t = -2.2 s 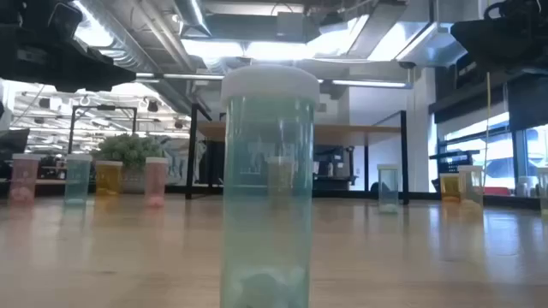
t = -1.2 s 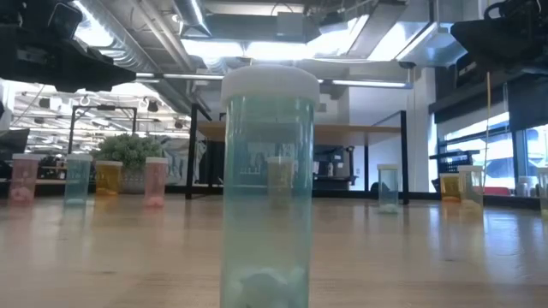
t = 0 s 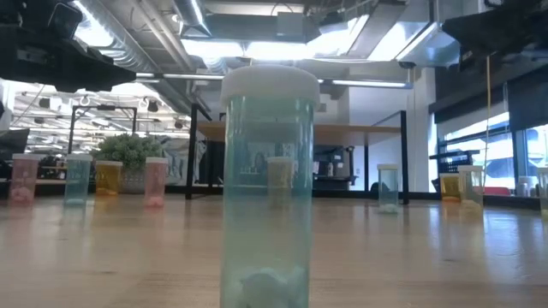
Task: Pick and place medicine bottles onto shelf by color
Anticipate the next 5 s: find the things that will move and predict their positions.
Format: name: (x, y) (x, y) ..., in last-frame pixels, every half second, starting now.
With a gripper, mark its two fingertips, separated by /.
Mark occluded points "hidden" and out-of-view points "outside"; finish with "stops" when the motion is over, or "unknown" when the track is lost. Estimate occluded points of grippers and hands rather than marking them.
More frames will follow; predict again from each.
robot's left gripper: (131, 75)/(129, 75) (134, 76)/(132, 76) (134, 75)/(132, 75) (143, 40)/(142, 39) (165, 23)/(164, 22) (175, 24)/(175, 23) (169, 15)/(168, 13) (163, 21)/(163, 20) outside (191, 3)/(190, 1) (193, 9)/(193, 7)
robot's right gripper: (441, 28)/(441, 29) (420, 24)/(420, 24) (443, 20)/(443, 20) (495, 18)/(495, 18) (518, 12)/(517, 13) (523, 8)/(521, 15) (500, 1)/(492, 16) (487, 23)/(480, 35) (509, 22)/(501, 34) (540, 31)/(539, 42) outside

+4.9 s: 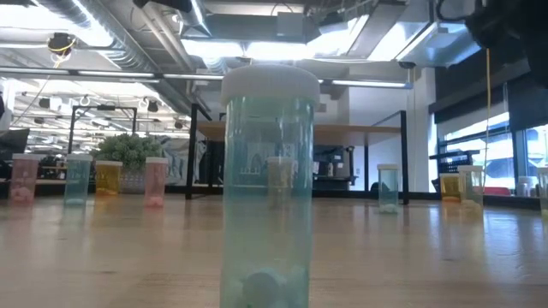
robot's right gripper: (544, 82)/outside outside (544, 101)/outside (535, 101)/(542, 107) outside outside (546, 159)/outside (542, 173)/outside (538, 179)/outside (540, 179)/outside (544, 179)/outside

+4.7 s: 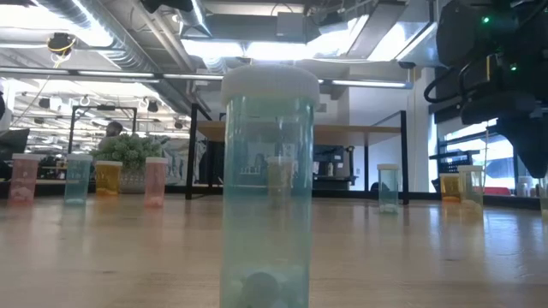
pale yellow pill bottle: (545, 192) (545, 192) (545, 192) (545, 192) hidden (537, 157) (501, 124) (446, 77) (410, 63) (380, 68) (353, 77)
robot's left gripper: (192, 6)/(192, 5) (192, 7)/(191, 5) (192, 7)/(191, 5) (192, 7)/(191, 5) (193, 10)/(193, 8) (193, 10)/(193, 8) (193, 10)/(193, 8) (195, 15)/(195, 14) (213, 34)/(213, 33) (226, 32)/(227, 31) (226, 32)/(227, 31)
robot's right gripper: (542, 179)/outside (544, 179)/outside (546, 178)/outside outside outside outside (503, 106)/(515, 109) (442, 58)/(451, 65) (410, 49)/(417, 57) (368, 49)/(374, 54) (353, 72)/(358, 74)

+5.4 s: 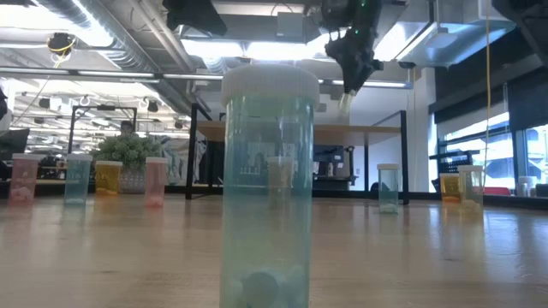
pale yellow pill bottle: (346, 102) (356, 113) (357, 118) stops
robot's right gripper: (347, 96)/(352, 97) (356, 106)/(362, 107) (356, 113)/(361, 113) (356, 113)/(362, 113) (357, 113)/(363, 113) (356, 113)/(362, 114) (359, 113)/(365, 114) (357, 114)/(363, 115) stops

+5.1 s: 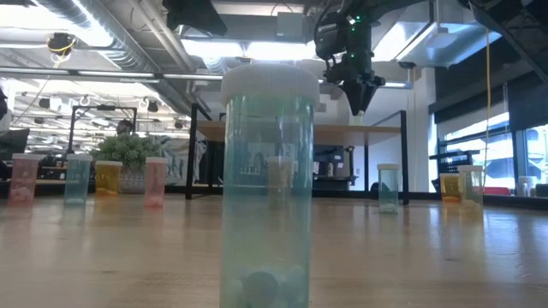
robot's left gripper: (226, 32)/(227, 31) (226, 32)/(227, 31) (226, 32)/(227, 31) (226, 32)/(227, 31) (226, 30)/(226, 29) (223, 28)/(223, 27) (211, 10)/(211, 9) (204, 6)/(203, 4) stops
robot's right gripper: (355, 116)/(361, 116) (354, 116)/(361, 116) (354, 115)/(361, 115) (345, 91)/(351, 92) (350, 30)/(354, 35) outside outside outside/(473, 5) (503, 40)/(494, 54) (495, 53)/(481, 68) (485, 69)/(466, 81)

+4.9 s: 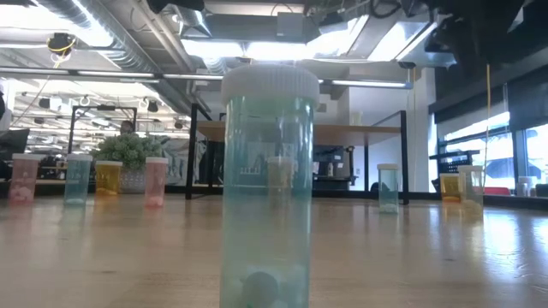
robot's left gripper: (204, 5)/(203, 3) (203, 3)/(202, 0) outside stops
robot's right gripper: (485, 66)/(469, 79) (414, 73)/(402, 86) (397, 122)/(385, 132) (391, 130)/(386, 134) (390, 131)/(379, 138) (391, 142)/(379, 150) (394, 155)/(381, 162) (389, 156)/(378, 162) (389, 155)/(379, 162) (392, 167)/(381, 173) (392, 171)/(380, 177)

